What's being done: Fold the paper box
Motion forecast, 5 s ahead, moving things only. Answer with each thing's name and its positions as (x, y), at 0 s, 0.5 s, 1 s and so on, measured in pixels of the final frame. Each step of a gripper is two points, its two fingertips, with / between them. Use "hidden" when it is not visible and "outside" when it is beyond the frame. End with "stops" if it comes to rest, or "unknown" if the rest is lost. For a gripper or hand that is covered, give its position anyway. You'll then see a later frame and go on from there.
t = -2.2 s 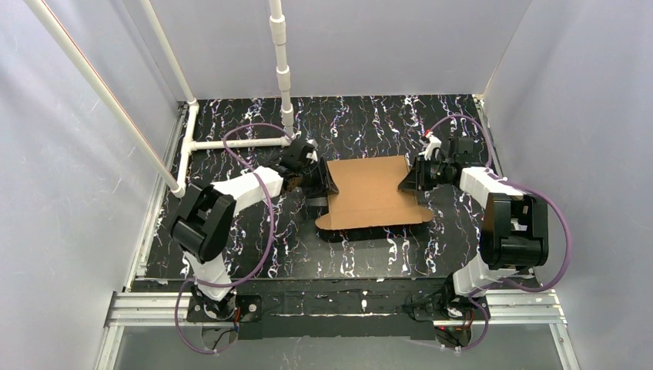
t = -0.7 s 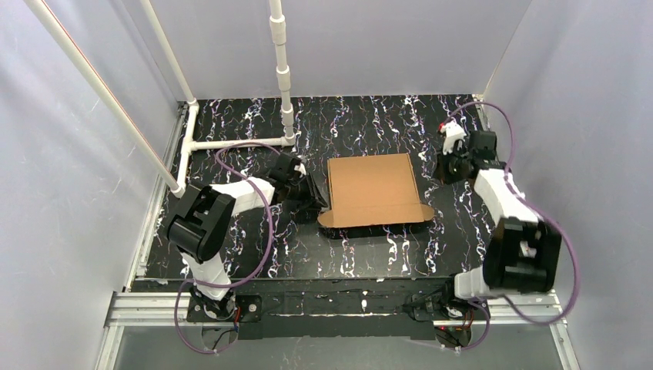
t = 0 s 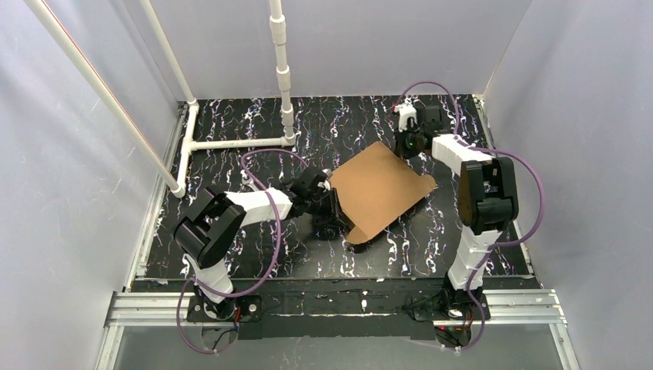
robot's left gripper: (342, 224)/(347, 222) (325, 229)/(333, 227) (293, 200)/(315, 193) (298, 198)/(319, 189) (304, 194)/(323, 184) (305, 194)/(322, 182) (312, 196)/(328, 185) (320, 194)/(334, 185) (332, 197)/(343, 189) (342, 195)/(352, 189) (344, 194)/(350, 190)
robot's right gripper: (395, 155)/(395, 155) (420, 144)/(434, 141) (408, 192)/(420, 196) (411, 192)/(421, 201) (401, 196)/(406, 206) (402, 196)/(402, 197) (409, 199)/(409, 199) (411, 202)/(411, 202) (411, 203)/(411, 203) (410, 203)/(410, 203) (410, 194)/(412, 204)

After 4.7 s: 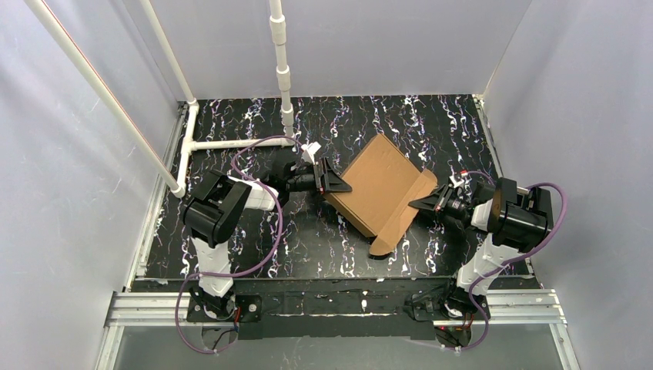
brown cardboard box: (381, 190) (379, 189) (368, 178) (353, 181) (347, 178) (345, 170) (343, 161) (355, 162) (360, 176) (361, 183) (364, 188)
robot's left gripper: (343, 195)/(352, 189) (344, 195)/(349, 190) (328, 183)/(334, 178) (314, 190)/(323, 187) (299, 197)/(311, 195) (287, 171)/(302, 173) (305, 166)/(322, 174) (330, 157)/(345, 170) (355, 179)/(362, 192) (359, 190)/(366, 208) (351, 219)/(368, 244)
robot's right gripper: (410, 203)/(410, 203) (410, 193)/(413, 203) (417, 202)/(416, 206) (422, 191)/(424, 187) (434, 164)/(454, 159) (428, 178)/(449, 178) (423, 177)/(440, 177) (417, 179)/(433, 181) (424, 178)/(440, 183) stops

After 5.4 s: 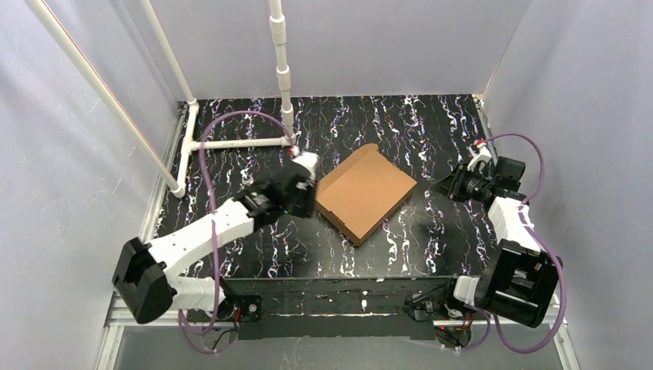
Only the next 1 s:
robot's left gripper: (309, 205)/(315, 207) (312, 199)/(313, 199) (352, 228)/(352, 228)
robot's right gripper: (431, 187)/(433, 187) (415, 196)/(415, 196) (408, 177)/(408, 177)

